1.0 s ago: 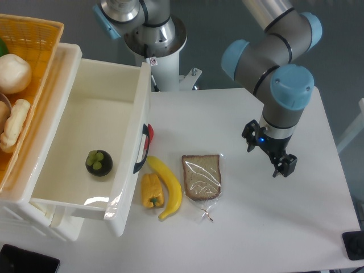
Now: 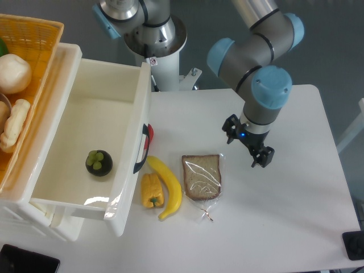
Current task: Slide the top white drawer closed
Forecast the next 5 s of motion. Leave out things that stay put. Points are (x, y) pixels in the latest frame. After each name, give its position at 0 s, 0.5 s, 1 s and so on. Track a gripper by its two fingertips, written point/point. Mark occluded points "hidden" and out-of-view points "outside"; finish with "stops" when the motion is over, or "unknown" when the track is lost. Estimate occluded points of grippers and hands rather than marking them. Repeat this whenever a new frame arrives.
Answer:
white drawer with black handle: (94, 142) (94, 142) (94, 142) (94, 142) (94, 142) (92, 140) (90, 140) (84, 139) (75, 139) (65, 138) (58, 138)
dark mangosteen with green cap: (99, 163) (99, 163) (99, 163) (99, 163) (99, 163) (97, 161) (95, 160) (88, 159) (74, 158) (58, 157) (47, 157)
gripper: (252, 162)/(231, 140) (238, 166)/(219, 152) (199, 169)/(199, 169) (173, 161)/(173, 161) (156, 152)/(156, 152) (149, 148)/(149, 148) (147, 147)/(147, 147) (141, 147)/(141, 147) (128, 146)/(128, 146) (109, 146)/(109, 146) (99, 147)/(99, 147)

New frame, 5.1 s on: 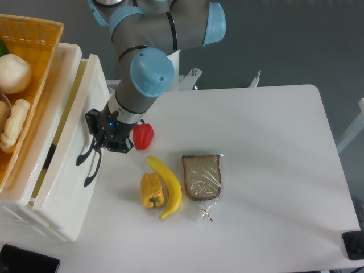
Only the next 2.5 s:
gripper: (98, 147)/(98, 147) (90, 150)/(90, 150) (92, 151)/(92, 151) (97, 155)/(94, 152) (174, 180)/(142, 160) (255, 173)/(224, 158)

